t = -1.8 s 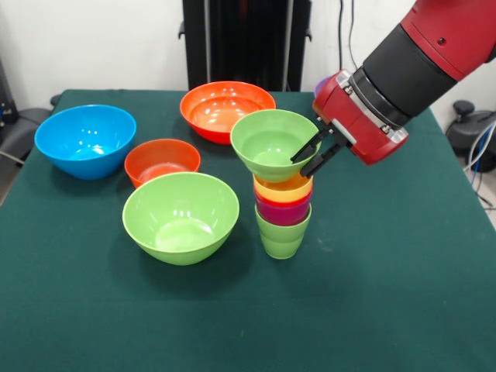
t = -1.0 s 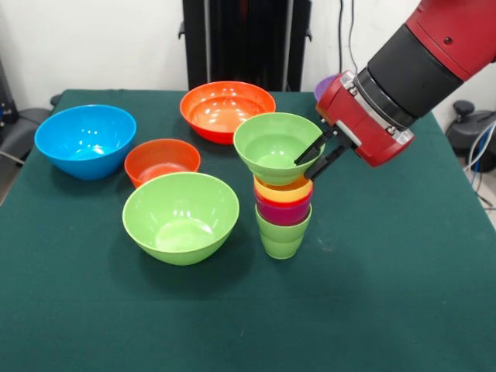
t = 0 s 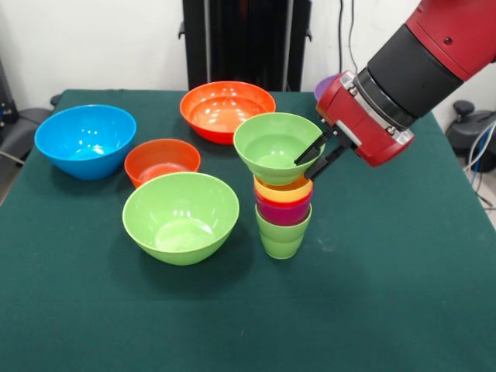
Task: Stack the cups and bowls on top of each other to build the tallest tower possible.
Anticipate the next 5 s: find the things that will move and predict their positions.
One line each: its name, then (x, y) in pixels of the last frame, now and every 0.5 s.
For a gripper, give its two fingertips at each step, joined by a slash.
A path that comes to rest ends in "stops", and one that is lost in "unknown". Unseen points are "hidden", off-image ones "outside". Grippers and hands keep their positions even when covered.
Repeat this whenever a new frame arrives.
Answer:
small green ribbed bowl: (279, 148) (280, 149) (282, 150) (287, 153) (287, 153) (286, 152) (285, 150) (284, 152) (284, 158) stops
gripper: (306, 174)/(306, 174) (307, 175)/(307, 175) (310, 176)/(310, 176) (315, 178)/(315, 178) (315, 178)/(315, 178) (315, 178)/(315, 178) (313, 175)/(313, 175) (313, 175)/(313, 175) (325, 188)/(301, 163) stops

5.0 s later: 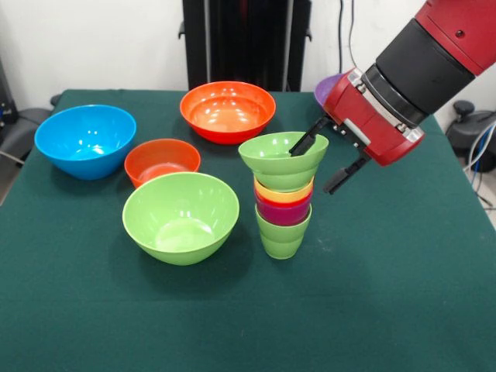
small green ribbed bowl: (284, 160) (276, 149) stops
gripper: (325, 188)/(301, 163) (319, 181)/(307, 169) (313, 175)/(313, 175) (313, 175)/(313, 175) (313, 175)/(313, 175) (313, 175)/(313, 175) (313, 176)/(313, 176) (314, 176)/(314, 176) (313, 172)/(313, 172) stops

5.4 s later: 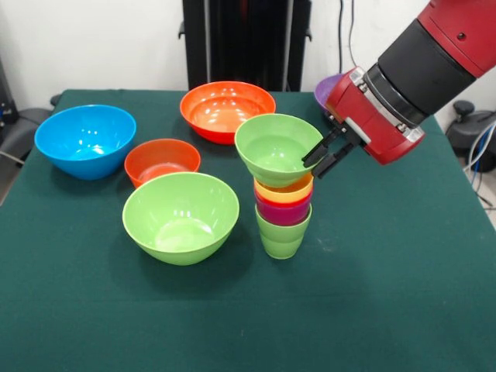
small green ribbed bowl: (280, 150) (280, 149) (282, 151) (290, 154) (298, 158) (301, 156) (298, 149) (288, 138) (282, 132) stops
gripper: (314, 172)/(314, 172) (314, 171)/(314, 171) (315, 171)/(315, 171) (323, 175)/(323, 175) (338, 179)/(338, 179) (340, 178)/(340, 178) (339, 170)/(339, 170) (319, 160)/(319, 160) (314, 153)/(314, 153) (314, 154)/(314, 154) (317, 156)/(317, 156)

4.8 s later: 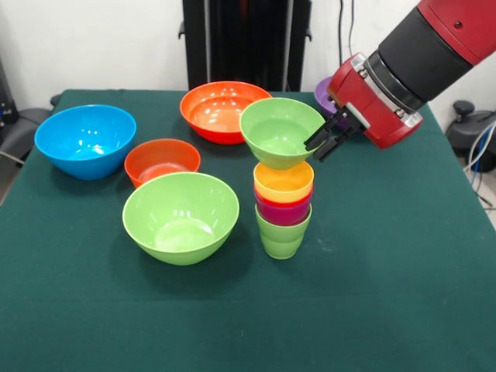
small green ribbed bowl: (283, 133) (284, 135) (288, 137) (288, 138) (287, 139) (286, 139) (287, 142) (290, 147) (295, 153) (294, 153) (286, 139)
gripper: (315, 155)/(315, 155) (318, 156)/(318, 156) (322, 158)/(322, 158) (323, 159)/(323, 159) (322, 161)/(322, 161) (321, 160)/(321, 160) (321, 160)/(321, 160) (326, 168)/(326, 168) (334, 174)/(334, 174) (333, 176)/(333, 176) (322, 159)/(322, 159)

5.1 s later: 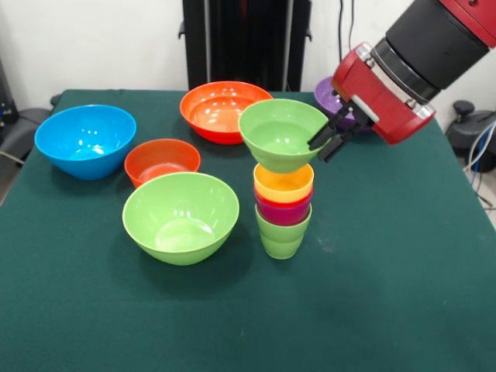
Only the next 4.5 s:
small green ribbed bowl: (284, 136) (279, 126) (279, 129) (278, 131) (276, 136) (277, 143) (280, 149) (282, 153) stops
gripper: (320, 156)/(320, 156) (315, 145)/(315, 145) (315, 148)/(315, 148) (313, 150)/(313, 150) (310, 156)/(310, 156) (309, 165)/(309, 165) (314, 173)/(314, 173) (317, 174)/(317, 174) stops

